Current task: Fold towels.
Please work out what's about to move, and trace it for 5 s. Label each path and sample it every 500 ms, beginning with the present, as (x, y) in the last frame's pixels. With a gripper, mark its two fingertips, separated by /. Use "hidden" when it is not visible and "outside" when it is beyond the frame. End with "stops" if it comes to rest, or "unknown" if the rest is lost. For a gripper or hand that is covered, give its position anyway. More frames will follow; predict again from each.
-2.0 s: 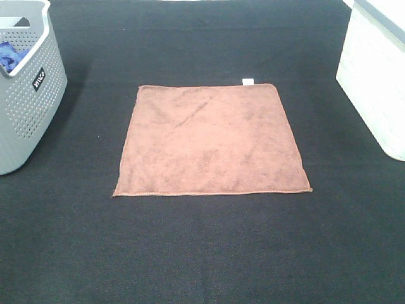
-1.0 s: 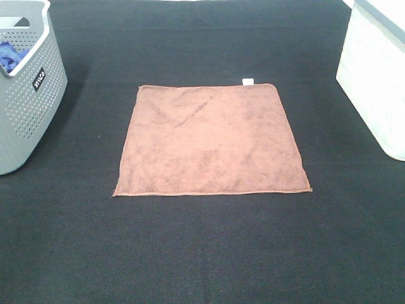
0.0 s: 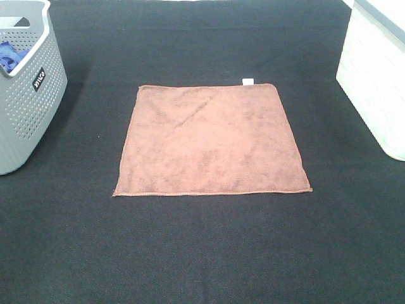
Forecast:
left gripper: outside outside outside outside outside outside outside outside (92, 167)/(57, 186) (121, 164)/(86, 181) (134, 161)/(101, 177)
right gripper: outside outside outside outside outside outside outside outside (336, 146)/(387, 157) (321, 148)/(366, 163) (303, 149)/(340, 165)

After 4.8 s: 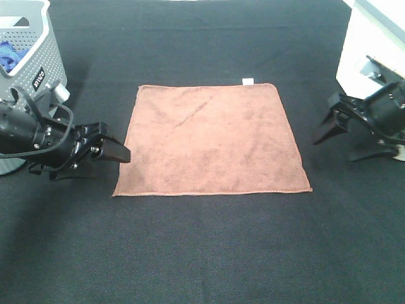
orange towel: (211, 141) (211, 141) (211, 141) (211, 143) (202, 154) (202, 148) (202, 142) (202, 137) (201, 131) stops
left gripper: (130, 160)/(96, 175) (140, 163)/(108, 179) (154, 167)/(126, 179) (143, 184)/(136, 186) (118, 194)/(113, 197) (123, 166)/(118, 169) (129, 140)/(121, 143) (137, 124)/(121, 131) (145, 108)/(120, 119) (145, 111)/(117, 122) (143, 120)/(118, 133)
right gripper: (314, 144)/(352, 160) (288, 157)/(322, 173) (269, 164)/(299, 172) (282, 175)/(286, 175) (290, 189)/(296, 189) (285, 160)/(290, 161) (280, 134)/(286, 136) (269, 126)/(286, 131) (258, 117)/(287, 127) (255, 117)/(291, 128) (258, 120)/(294, 131)

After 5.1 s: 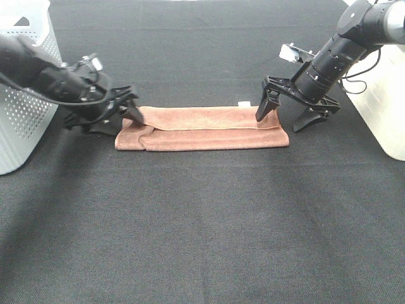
orange towel: (201, 129) (204, 129) (177, 119) (186, 117) (198, 121) (210, 125) (212, 126) (214, 126) (216, 126) (219, 127) (220, 127)
left gripper: (144, 121)/(119, 134) (147, 127)/(139, 129) (120, 96)/(116, 98) (156, 69)/(151, 70) (196, 69)/(179, 78) (235, 71)/(207, 89) (193, 44)/(164, 60) (180, 48)/(152, 61) (176, 49)/(148, 60) (172, 49)/(143, 57) outside
right gripper: (258, 120)/(294, 131) (258, 120)/(294, 131) (258, 121)/(294, 131) (258, 121)/(294, 132) (258, 118)/(294, 130) (258, 114)/(294, 128) (201, 85)/(236, 101) (194, 98)/(221, 119) (217, 90)/(246, 110) (246, 75)/(278, 92) (286, 42)/(330, 54)

